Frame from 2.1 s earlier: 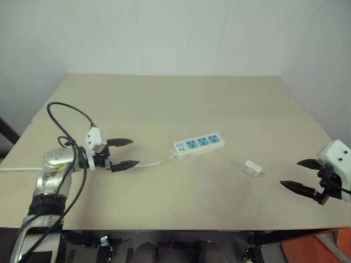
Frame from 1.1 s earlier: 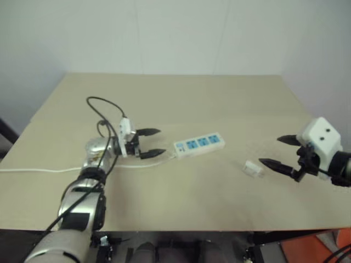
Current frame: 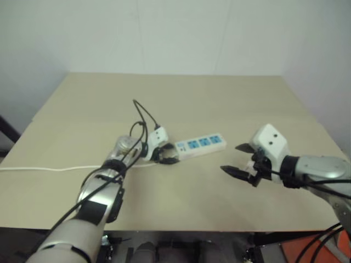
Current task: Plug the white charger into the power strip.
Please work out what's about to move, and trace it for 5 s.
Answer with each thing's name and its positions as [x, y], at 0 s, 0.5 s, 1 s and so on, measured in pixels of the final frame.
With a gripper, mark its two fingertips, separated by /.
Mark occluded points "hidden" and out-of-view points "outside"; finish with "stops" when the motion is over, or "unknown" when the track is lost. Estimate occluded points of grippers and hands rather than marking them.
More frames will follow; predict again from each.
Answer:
white power strip: [201, 146] [192, 153] [185, 158] [185, 158] [185, 159] [186, 161] [189, 165] [193, 170] [193, 170] [193, 171] [193, 173]
white charger: [253, 169] [253, 169] [253, 169] [253, 169] [253, 169] [253, 169] [254, 169] [257, 170] [257, 170] [246, 158] [213, 146]
left gripper: [175, 146]/[180, 161] [165, 152]/[170, 167] [159, 155]/[164, 173] [164, 153]/[169, 172] [168, 153]/[173, 171] [170, 154]/[175, 171] [173, 156]/[177, 174] [177, 160]/[179, 179] [178, 160]/[179, 180] stops
right gripper: [235, 147]/[220, 167] [232, 149]/[218, 168] [230, 152]/[216, 169] [231, 153]/[218, 170] [233, 152]/[219, 169] [238, 148]/[225, 167] [248, 147]/[236, 165] [252, 153]/[242, 169] [253, 158]/[244, 170] [243, 149]/[236, 158] [212, 135]/[206, 145]

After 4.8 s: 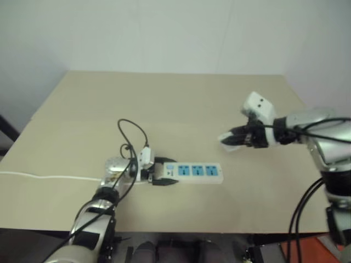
white charger: [229, 142] [189, 151] [180, 161] [180, 161] [182, 162] [183, 163] [180, 163] [178, 164] [179, 166] stops
left gripper: [178, 162]/[179, 181] [178, 163]/[179, 182] [175, 163]/[177, 182] [175, 163]/[177, 182] [175, 163]/[177, 182] [175, 163]/[176, 182] [173, 163]/[174, 182] [170, 163]/[173, 183] [173, 163]/[174, 185] [172, 155]/[172, 179] [152, 151]/[149, 177]
right gripper: [228, 131]/[220, 141] [188, 141]/[183, 151] [178, 151]/[174, 160] [178, 151]/[174, 160] [181, 153]/[177, 162] [183, 154]/[179, 163] [180, 154]/[176, 164] [177, 155]/[174, 166] [178, 155]/[175, 174] [188, 155]/[185, 176] [222, 152]/[219, 177]

